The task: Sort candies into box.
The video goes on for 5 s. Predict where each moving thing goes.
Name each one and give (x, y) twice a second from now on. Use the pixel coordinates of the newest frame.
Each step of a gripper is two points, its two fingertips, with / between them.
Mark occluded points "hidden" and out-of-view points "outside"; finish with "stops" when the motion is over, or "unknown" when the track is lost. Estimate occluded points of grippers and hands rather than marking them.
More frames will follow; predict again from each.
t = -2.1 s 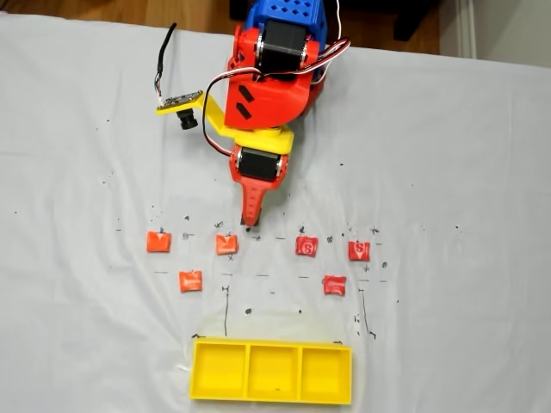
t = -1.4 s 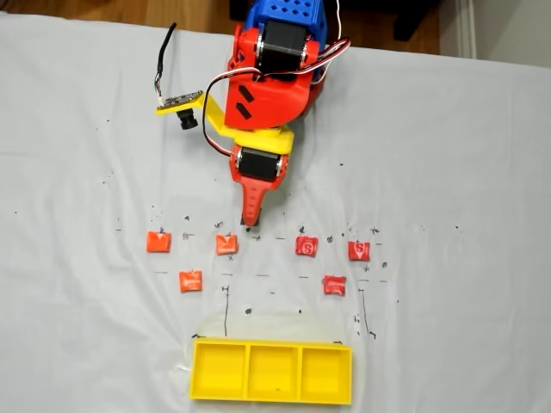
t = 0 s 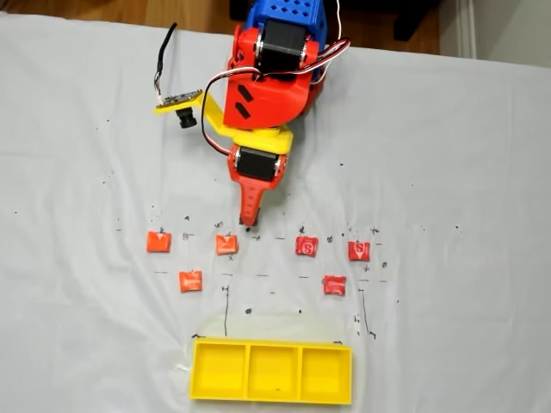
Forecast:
gripper: (252, 218)/(252, 218) (259, 194)/(259, 194) (285, 187)/(285, 187) (348, 206)/(348, 206) (385, 230)/(392, 229) (383, 244)/(424, 232) (383, 256)/(442, 241) (381, 263)/(444, 246) (383, 265)/(445, 248) (384, 270)/(430, 258) (380, 272)/(397, 268)

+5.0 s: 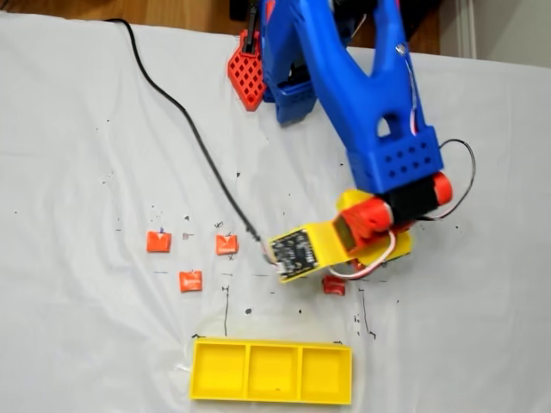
gripper: (380, 272)/(397, 268) (361, 342)/(382, 340) (368, 398)/(389, 396) (352, 405)/(372, 405) (348, 390)/(368, 389) (346, 383)/(399, 381) (345, 377)/(393, 375) (349, 330)/(349, 330) (351, 290)/(351, 290) (351, 299)/(394, 292) (353, 301)/(406, 291)

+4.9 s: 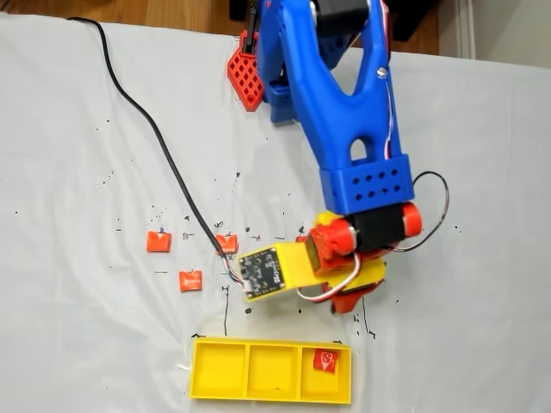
gripper: (350, 299)/(403, 290) (354, 301)/(406, 291) (358, 311)/(398, 304) (361, 319)/(378, 315) (325, 351)/(345, 350) (277, 396)/(297, 396) (279, 383)/(298, 383) (285, 382)/(308, 381) (285, 382)/(335, 380) (286, 337)/(286, 337) (300, 272)/(327, 265)

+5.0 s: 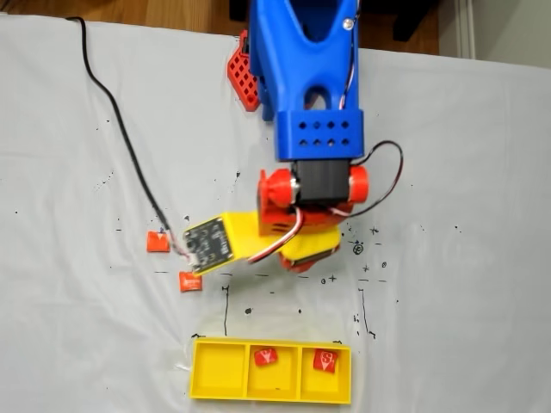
gripper: (300, 272)/(327, 265) (313, 263)/(372, 248) (320, 266)/(375, 252) (325, 271)/(374, 259) (321, 271)/(334, 268) (251, 310)/(267, 310) (218, 357)/(235, 358) (229, 384)/(245, 385) (232, 396)/(248, 398) (232, 397)/(299, 401) (233, 392)/(255, 394)

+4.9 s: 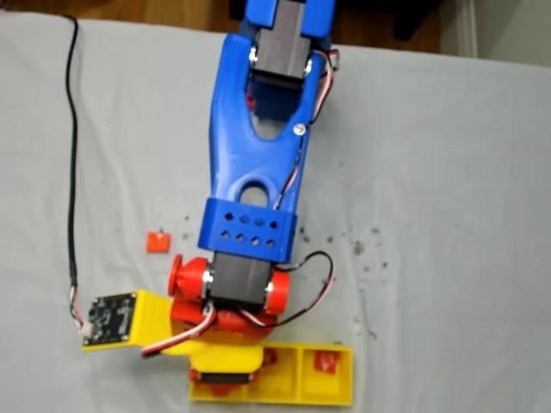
gripper: (232, 395)/(268, 397) (216, 338)/(216, 338) (213, 272)/(213, 272) (216, 267)/(247, 266) (223, 263)/(279, 259) (226, 267)/(281, 262) (230, 271)/(281, 266) (231, 271)/(248, 269) (259, 320)/(278, 319) (320, 365)/(341, 365) (336, 383)/(356, 383)

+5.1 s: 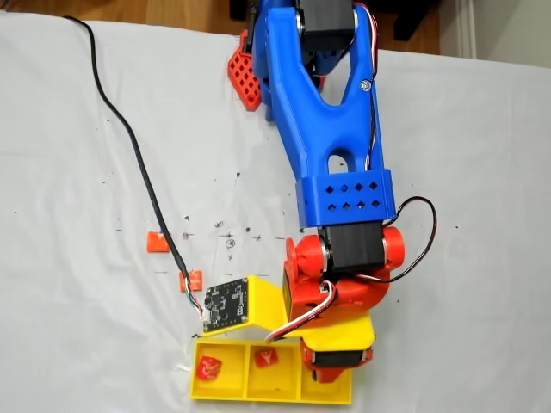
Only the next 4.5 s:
gripper: (337, 386)/(357, 387) (338, 392)/(395, 392) (332, 381)/(395, 380) (279, 336)/(308, 336) (220, 293)/(220, 293) (191, 296)/(210, 296) (182, 299)/(238, 293) (185, 297)/(243, 287) (194, 314)/(250, 302) (194, 317)/(245, 306)

